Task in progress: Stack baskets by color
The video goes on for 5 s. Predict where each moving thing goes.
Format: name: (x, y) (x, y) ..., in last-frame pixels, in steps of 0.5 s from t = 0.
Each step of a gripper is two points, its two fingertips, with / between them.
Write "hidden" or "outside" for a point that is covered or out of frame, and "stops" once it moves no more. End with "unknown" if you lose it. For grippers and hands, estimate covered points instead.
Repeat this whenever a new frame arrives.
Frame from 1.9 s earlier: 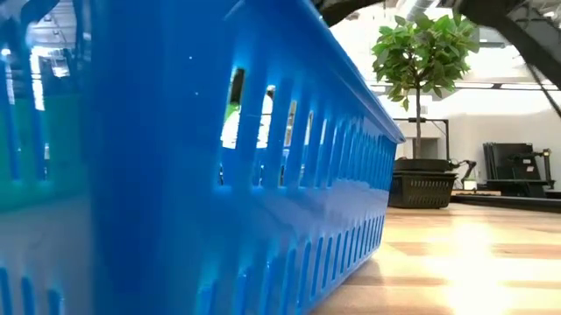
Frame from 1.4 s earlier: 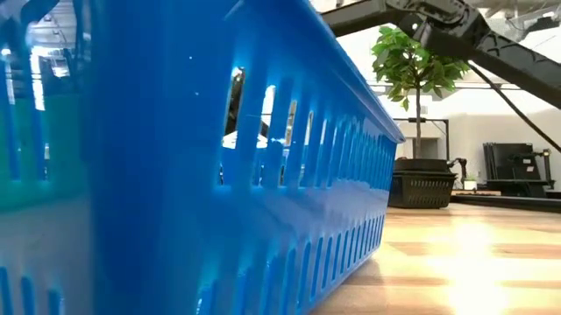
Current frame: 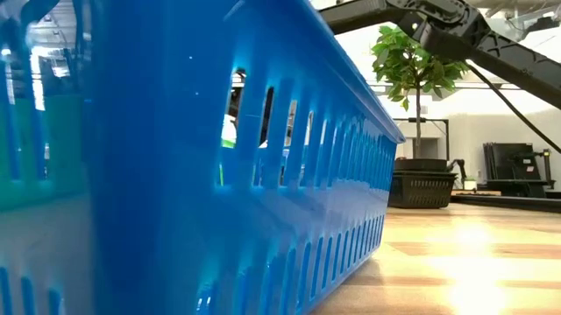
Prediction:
blue plastic basket: (188, 166) (188, 166) (188, 166) (182, 166) (174, 166) (167, 166) (162, 157) (271, 88) (329, 101) (330, 130) (328, 146)
green plastic basket: (214, 163) (215, 179) stops
robot's left gripper: (106, 53)/(124, 32) (106, 53)/(124, 32) (104, 55)/(121, 33) (100, 56)/(116, 33) (98, 56)/(112, 32) (91, 60)/(104, 38) (89, 62)/(101, 42) (93, 62)/(106, 44) (94, 62)/(108, 44) (95, 61)/(111, 44) (96, 60)/(113, 44)
robot's right gripper: (236, 170)/(237, 170) (233, 170)/(239, 173) (262, 121)/(274, 128) (318, 26)/(336, 44) (312, 47)/(344, 73) (269, 229)/(310, 226) (293, 200)/(296, 200) (303, 90)/(304, 90) (330, 97)/(330, 97) (316, 129)/(316, 129) (314, 145)/(313, 145)

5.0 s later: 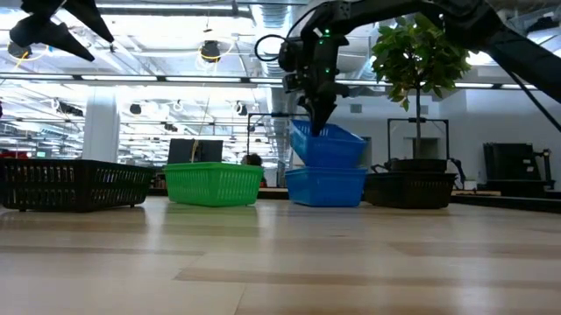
blue plastic basket: (328, 146) (327, 147) (328, 150) (335, 165) (334, 175) (333, 180) stops
black plastic basket: (74, 186) (74, 186) (74, 186) (74, 186) (74, 186) (74, 186) (74, 186) (74, 186) (83, 186) (132, 187) (162, 188)
robot's left gripper: (96, 60)/(113, 44) (93, 63)/(110, 47) (93, 62)/(111, 47) (94, 62)/(111, 47) (93, 62)/(111, 47) (91, 64)/(109, 48) (80, 89)/(100, 84) (67, 147)/(90, 146) (74, 161)/(98, 162) (108, 199)/(135, 190) (213, 148)/(243, 111)
robot's right gripper: (314, 145)/(313, 145) (310, 147)/(309, 147) (314, 154)/(313, 154) (317, 164)/(316, 164) (312, 163)/(308, 164) (319, 117)/(319, 119) (338, 55)/(342, 65) outside/(358, 13) outside outside outside

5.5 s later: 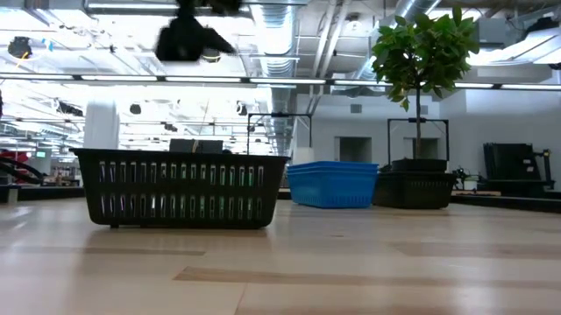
black plastic basket: (180, 189) (180, 189) (180, 189) (180, 189) (186, 187) (222, 189) (229, 191) (229, 191) (229, 191) (156, 156) (105, 187)
robot's left gripper: (238, 52)/outside outside outside outside outside outside outside outside outside stops
robot's right gripper: outside outside (176, 100)/(192, 107) (172, 137)/(183, 142) (190, 149)/(197, 155) (218, 202)/(222, 204) (231, 206)/(231, 206) (245, 162)/(247, 163) (259, 178)/(278, 181) (271, 212)/(288, 211) (209, 117)/(234, 136)

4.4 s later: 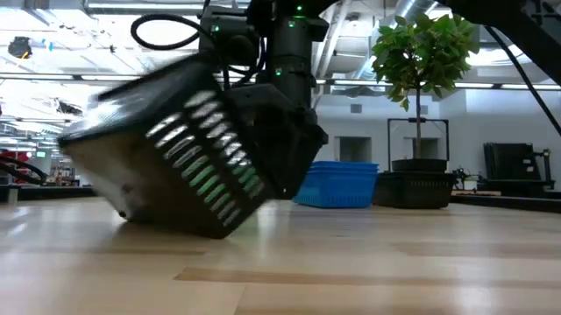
black plastic basket: (168, 149) (105, 187) (105, 187) (105, 187) (154, 165) (174, 183) (263, 93) (336, 58) (378, 81) (414, 113) (421, 126)
robot's right gripper: (271, 214)/(288, 213) (223, 126)/(246, 141) (188, 142)/(220, 160) (181, 128)/(218, 148) (179, 178)/(218, 190) (203, 210)/(219, 213) (279, 105)/(280, 105) (348, 64)/(349, 64) (382, 95)/(382, 95) (429, 122)/(429, 122) (428, 129)/(429, 129)

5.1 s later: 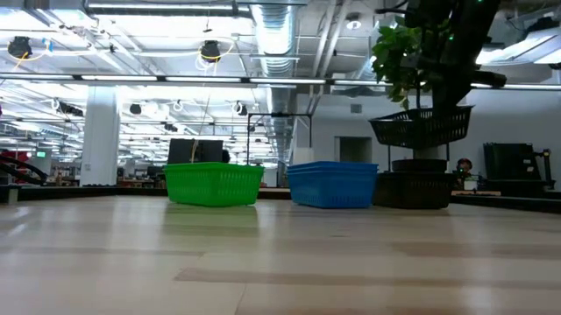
black plastic basket: (421, 128) (414, 147) (408, 161) (408, 165) (412, 171) (412, 171) (411, 170) (410, 169) (406, 167) (404, 168) (405, 175)
robot's right gripper: (428, 130)/(429, 130) (420, 144)/(421, 144) (411, 158)/(413, 158) (410, 159)/(413, 159) (405, 155)/(417, 156) (409, 139)/(421, 140) (423, 162)/(434, 160) (428, 158)/(429, 158) (416, 157)/(417, 157) (413, 156)/(414, 156) (418, 168)/(424, 169)

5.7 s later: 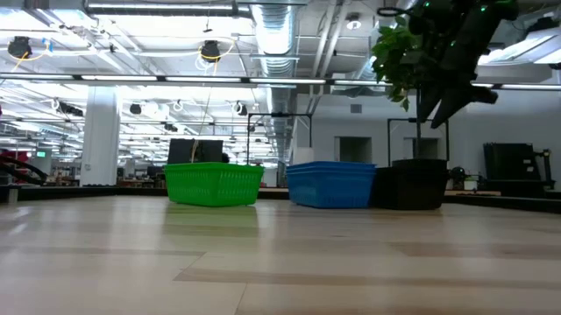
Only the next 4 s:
robot's right gripper: (412, 134)/(426, 140) (414, 127)/(427, 133) (413, 128)/(425, 133) (411, 124)/(423, 131) (414, 113)/(428, 126) (413, 130)/(424, 144) (409, 131)/(417, 152) (405, 110)/(411, 135) (407, 111)/(413, 135)

